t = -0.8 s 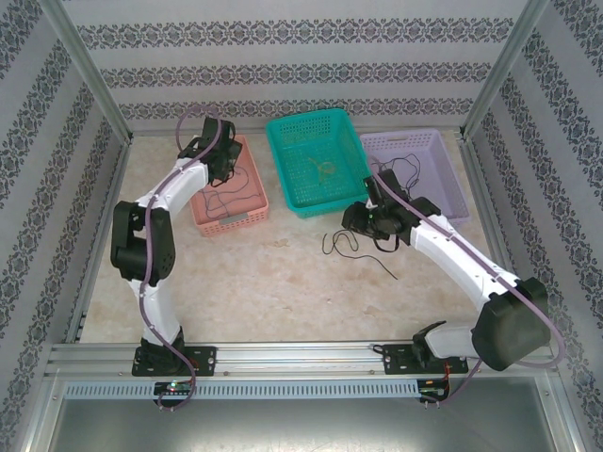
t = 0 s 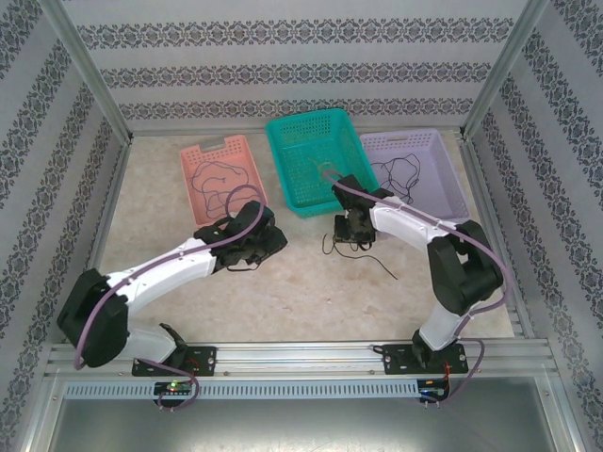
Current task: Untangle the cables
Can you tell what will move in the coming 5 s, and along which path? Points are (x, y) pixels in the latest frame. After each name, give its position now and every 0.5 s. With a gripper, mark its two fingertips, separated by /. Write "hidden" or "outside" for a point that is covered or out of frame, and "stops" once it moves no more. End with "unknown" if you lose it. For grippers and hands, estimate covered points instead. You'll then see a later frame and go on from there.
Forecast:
thin black cable: (351, 250) (351, 249) (349, 246) (338, 236) (330, 235) (322, 235) (305, 248) (284, 256) (283, 235) (292, 227) (301, 219)
robot's left gripper: (271, 249)/(282, 242) (267, 243)/(278, 237) (266, 242)/(279, 234) (294, 222)/(311, 216) (304, 224)/(317, 221) (304, 219)/(304, 219) (273, 235)/(273, 235) (253, 252)/(253, 252) (255, 234)/(255, 233) (250, 236)/(250, 236) (213, 233)/(213, 232)
robot's right gripper: (342, 238)/(353, 239) (346, 244)/(354, 242) (349, 241)/(350, 241) (345, 228)/(346, 227) (337, 231)/(338, 231) (337, 231)/(338, 231) (354, 235)/(367, 240) (338, 271)/(345, 287) (315, 252)/(319, 276) (303, 253)/(305, 264) (348, 217)/(348, 217)

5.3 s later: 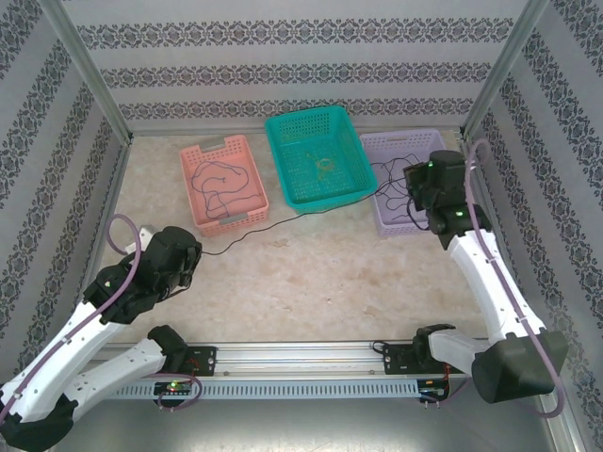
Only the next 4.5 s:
thin black cable: (306, 214) (315, 208) (356, 186) (417, 169) (427, 176) (421, 183) (414, 187) (407, 188) stops
robot's left gripper: (195, 245)/(195, 245) (188, 247)/(188, 247) (273, 208)/(273, 208) (382, 195)/(382, 195) (393, 201)/(407, 198) (396, 186)/(419, 182) (360, 143)/(385, 135) (290, 159)/(317, 153) (178, 203)/(219, 198) (160, 240)/(195, 237)
robot's right gripper: (412, 171)/(412, 172) (419, 172)/(420, 172) (450, 115)/(450, 116) (481, 94)/(482, 95) (471, 114)/(472, 114) (452, 127)/(453, 127) (410, 147)/(411, 147) (413, 134)/(439, 151) (415, 174)/(451, 187) (396, 217)/(428, 221)

